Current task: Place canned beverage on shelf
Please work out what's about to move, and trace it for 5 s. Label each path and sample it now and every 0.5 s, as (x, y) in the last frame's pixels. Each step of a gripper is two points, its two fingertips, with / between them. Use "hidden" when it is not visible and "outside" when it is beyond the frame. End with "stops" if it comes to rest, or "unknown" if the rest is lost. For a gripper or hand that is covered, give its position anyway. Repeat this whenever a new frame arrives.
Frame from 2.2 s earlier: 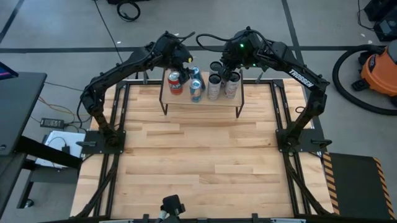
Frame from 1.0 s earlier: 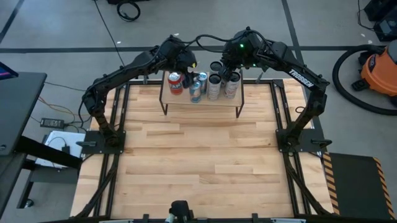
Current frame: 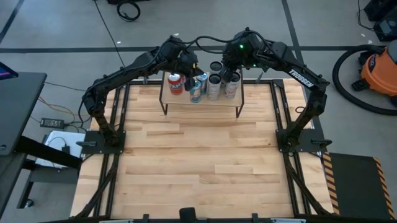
blue slim can: (202, 84) (202, 84) (202, 83) (200, 81) (198, 80) (196, 79) stops
robot's left gripper: (204, 73)/(204, 73) (205, 77)/(205, 77) (205, 77)/(205, 77) (202, 74)/(202, 74) (200, 74)/(200, 74) (199, 73)/(199, 73) (198, 71)/(198, 71) (195, 70)/(195, 70) (192, 72)/(192, 72) (196, 81)/(196, 81) (194, 82)/(194, 82)

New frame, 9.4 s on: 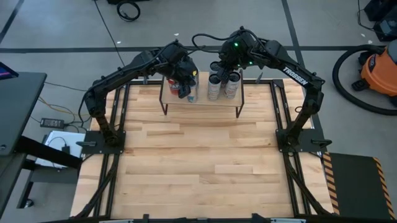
robot's left gripper: (195, 83)/(196, 84) (194, 84)/(194, 84) (195, 82)/(195, 83) (195, 83)/(195, 83) (189, 83)/(189, 84) (191, 86)/(191, 87) (192, 87)/(193, 87) (195, 85)/(195, 85) (196, 82)/(196, 82) (192, 72)/(192, 72) (191, 72)/(191, 72)

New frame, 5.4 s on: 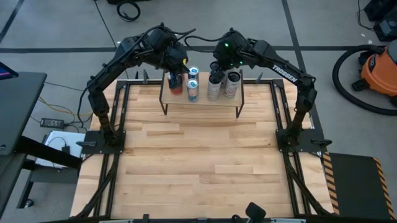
robot's right gripper: (216, 63)/(216, 63) (217, 66)/(217, 66) (215, 67)/(215, 67) (214, 66)/(215, 66) (217, 76)/(217, 75) (216, 81)/(217, 80) (215, 80)/(215, 80) (217, 77)/(217, 77) (225, 67)/(225, 67) (230, 62)/(231, 62) (232, 63)/(232, 63)

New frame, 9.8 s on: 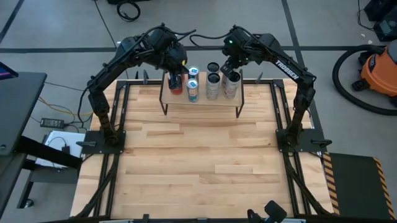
robot's right gripper: (231, 61)/(231, 61) (229, 61)/(232, 58) (229, 56)/(234, 50) (229, 55)/(235, 51) (229, 56)/(234, 51) (226, 61)/(234, 53) (226, 68)/(235, 60) (227, 67)/(235, 60) (229, 66)/(234, 62) (225, 67)/(230, 63) (230, 60)/(235, 56)

